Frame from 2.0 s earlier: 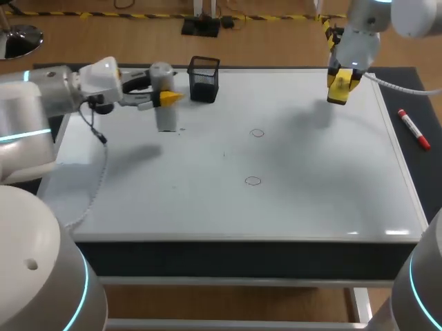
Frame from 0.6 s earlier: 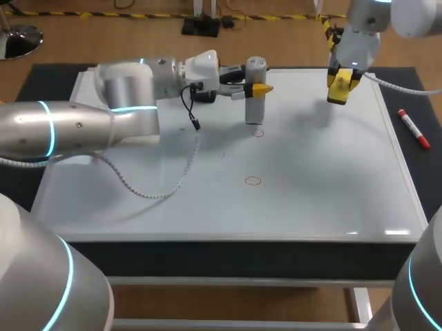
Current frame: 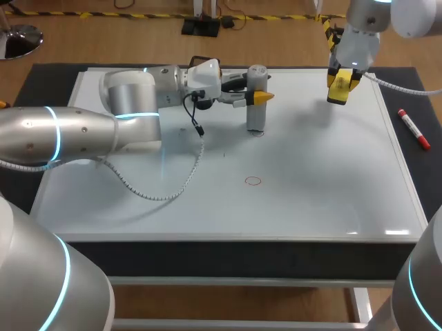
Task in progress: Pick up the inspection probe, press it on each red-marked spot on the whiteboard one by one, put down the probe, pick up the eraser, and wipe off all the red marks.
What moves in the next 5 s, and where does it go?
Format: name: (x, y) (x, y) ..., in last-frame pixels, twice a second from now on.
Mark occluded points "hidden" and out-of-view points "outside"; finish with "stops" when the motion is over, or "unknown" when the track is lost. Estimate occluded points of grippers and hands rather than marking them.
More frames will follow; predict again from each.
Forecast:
gray cylindrical inspection probe: (257, 98) (258, 99) (255, 94) (222, 98) (182, 109) (157, 118) (147, 121) stops
yellow whiteboard eraser: (340, 86) (340, 86) (340, 86) (340, 86) (340, 86) (340, 86) (323, 95) (293, 111) (263, 126) (252, 132) (252, 129)
robot's left gripper: (267, 85) (267, 86) (264, 81) (231, 84) (185, 95) (156, 104) stops
robot's right gripper: (341, 86) (341, 86) (341, 86) (341, 86) (341, 86) (341, 86) (328, 92) (291, 113) (261, 127) (250, 130) (251, 129)

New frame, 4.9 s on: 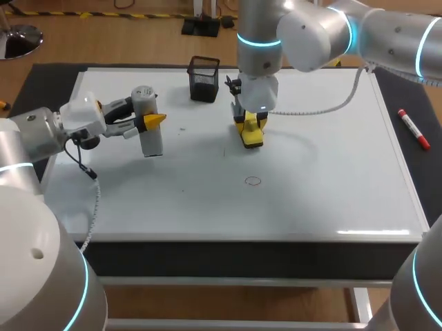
yellow whiteboard eraser: (251, 130) (258, 127) (264, 123) (278, 118) (277, 110) (273, 117) (269, 125) (268, 130) (283, 122) (303, 102) (319, 94)
robot's right gripper: (251, 129) (252, 129) (265, 123) (278, 117) (277, 109) (259, 123) (257, 133) (270, 130) (281, 124) (308, 96) (332, 87)

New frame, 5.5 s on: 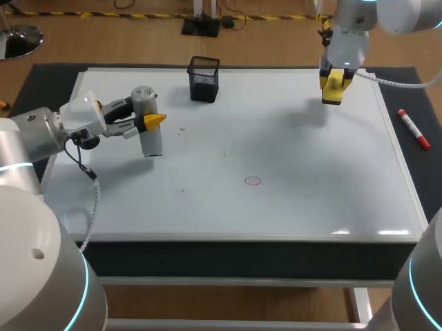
gray cylindrical inspection probe: (148, 121) (185, 130) (223, 138) (251, 145) (259, 148) (257, 152) (253, 151) (248, 144) (243, 136) (226, 131) (189, 131)
robot's left gripper: (155, 105) (190, 119) (236, 126) (267, 129) (270, 134) (267, 139) (265, 143) (265, 143) (264, 130) (232, 112) (184, 112)

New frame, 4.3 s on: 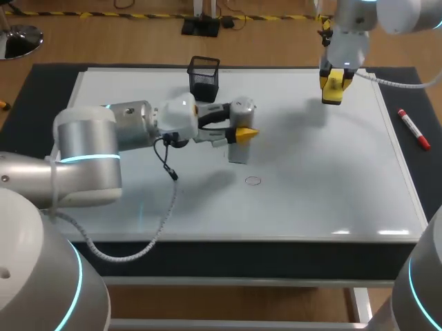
gray cylindrical inspection probe: (240, 131) (203, 131) (166, 131) (162, 134) stops
yellow whiteboard eraser: (334, 86) (334, 86) (334, 86) (331, 91) (316, 113) (297, 143) (274, 165) (254, 174) (247, 176) (255, 174) (271, 169)
robot's left gripper: (249, 117) (201, 110) (171, 115) (167, 118) stops
robot's right gripper: (334, 86) (334, 86) (334, 86) (334, 86) (315, 116) (297, 142) (276, 163) (253, 172) (245, 175) (255, 173) (272, 169)

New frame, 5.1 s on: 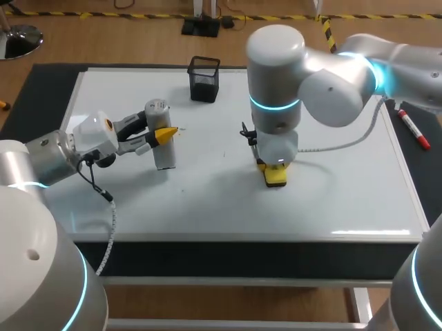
yellow whiteboard eraser: (274, 168) (283, 159) (288, 118) (289, 106) (285, 103) (275, 95) (270, 90) (272, 90) (274, 93) stops
robot's right gripper: (275, 168) (283, 159) (291, 117) (288, 108) (284, 104) (273, 95) (270, 91) (274, 91) (275, 93) (276, 92) (290, 71)

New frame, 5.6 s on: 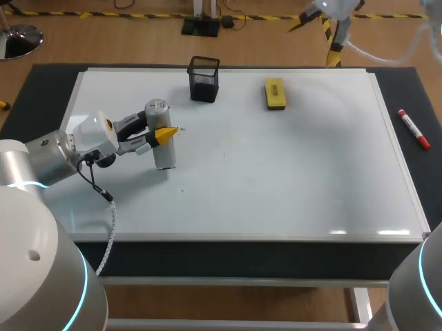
gray cylindrical inspection probe: (162, 134) (161, 131) (161, 111) (164, 80) (171, 53) (184, 32) (193, 30) (197, 38) (201, 47) (204, 57) (205, 61)
robot's left gripper: (166, 118) (166, 118) (165, 90) (170, 62) (176, 34) (189, 13) (207, 11) (209, 18) (210, 30) (211, 44) (212, 47)
robot's right gripper: (310, 48) (320, 45) stops

